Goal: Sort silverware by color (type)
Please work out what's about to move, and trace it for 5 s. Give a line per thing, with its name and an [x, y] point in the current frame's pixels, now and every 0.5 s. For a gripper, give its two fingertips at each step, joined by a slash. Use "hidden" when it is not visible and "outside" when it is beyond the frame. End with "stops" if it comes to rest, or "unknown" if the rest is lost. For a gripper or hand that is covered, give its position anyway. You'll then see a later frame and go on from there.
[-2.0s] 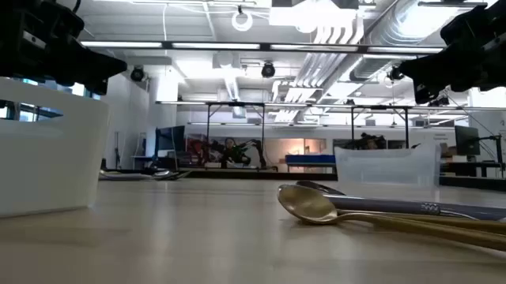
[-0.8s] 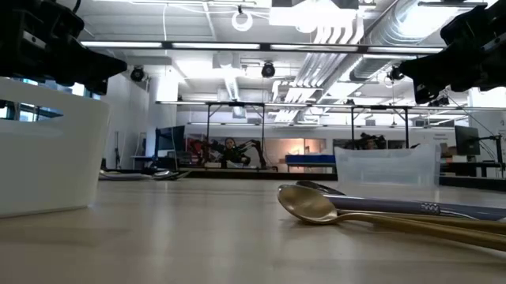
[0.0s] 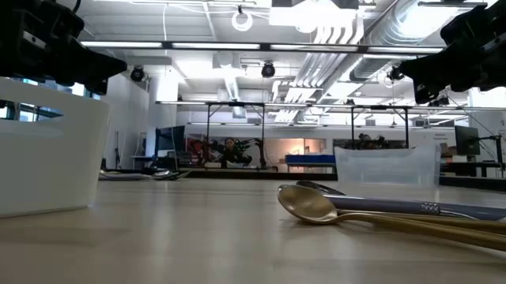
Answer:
robot's left gripper: [128, 69]/[128, 69] [128, 69]/[128, 69] [128, 69]/[128, 69] [128, 69]/[128, 69] [128, 69]/[128, 69] [128, 69]/[128, 69] [128, 69]/[128, 69] [128, 69]/[128, 69] [131, 53]/[131, 53] [148, 5]/[148, 5] outside
robot's right gripper: [399, 71]/[399, 71] [399, 71]/[399, 71] [399, 71]/[399, 71] [399, 71]/[399, 71] [398, 72]/[398, 72] outside outside [331, 28]/[331, 28] [324, 30]/[324, 30] [319, 11]/[319, 11] outside

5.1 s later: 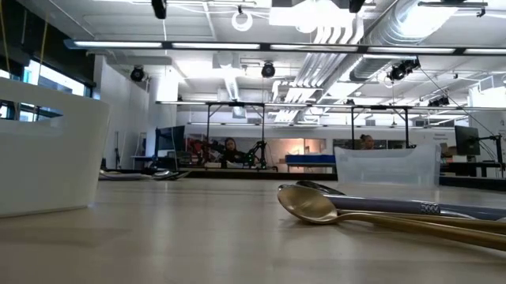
robot's left gripper: outside outside outside [193, 57]/[196, 53] [146, 118]/[155, 115] [177, 93]/[185, 83] outside outside outside outside [206, 16]/outside

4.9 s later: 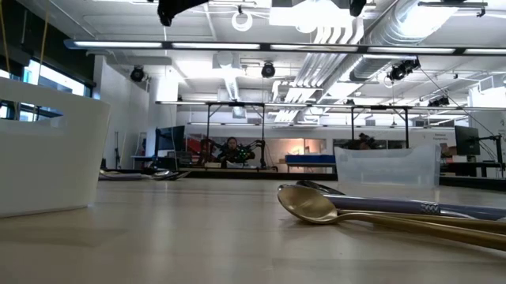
dark metal spoon: [109, 174] [109, 174] [109, 174] [109, 174] [109, 174] [109, 174] [109, 174] [112, 164] [115, 151] [179, 64] hidden
robot's left gripper: [208, 0]/outside [169, 67]/[180, 63] [131, 121]/[142, 122] [106, 161]/[117, 163] [109, 172]/[117, 175] [107, 178]/[114, 180] [108, 179]/[110, 179] [109, 178]/[109, 178] [114, 158]/[114, 158] [186, 70]/[186, 70] outside

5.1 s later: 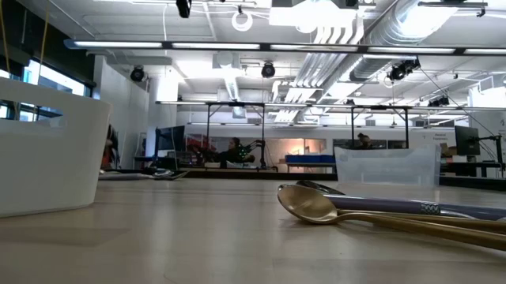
dark metal spoon: hidden [240, 8] [250, 14] [258, 19] [257, 19] [256, 19] [283, 15] [312, 13] [318, 12] [348, 56] [385, 114]
robot's left gripper: outside outside [258, 10]/[258, 10] [259, 14]/[259, 14] [259, 15]/[259, 15] [258, 15]/[259, 5] [231, 2]/outside outside outside stops
robot's right gripper: outside outside outside outside/[255, 2] [253, 1]/[254, 1] [253, 0]/[253, 0] outside outside outside [337, 49]/[337, 49] [372, 121]/[372, 121]

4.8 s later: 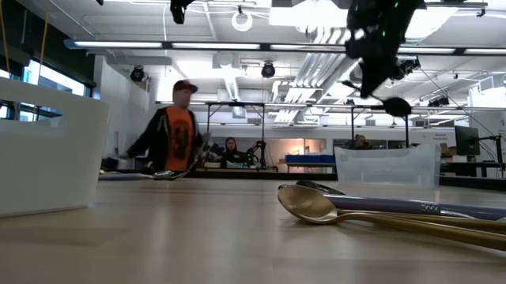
dark metal spoon: [378, 99] [395, 138] [392, 154] [389, 162] [386, 163] [386, 165] [387, 167] [387, 168] [386, 174] [384, 178] [384, 178]
robot's right gripper: [363, 99]/[363, 99] [379, 142]/[379, 142] [379, 161]/[379, 161] [374, 166]/[374, 166] [375, 166]/[375, 166] [375, 170]/[375, 170] [375, 171]/[375, 171] [374, 171]/[374, 171] [372, 172]/[376, 171] [370, 172]/[378, 171] [366, 155]/[373, 155]

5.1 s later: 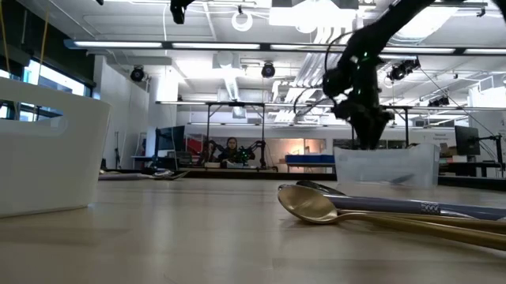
robot's left gripper: outside outside outside outside outside outside outside outside outside [203, 59]/[211, 49] [157, 134]/[166, 132]
robot's right gripper: [365, 147]/[372, 147] [367, 87]/[374, 90] [359, 34]/[364, 40] outside outside outside outside outside outside outside outside

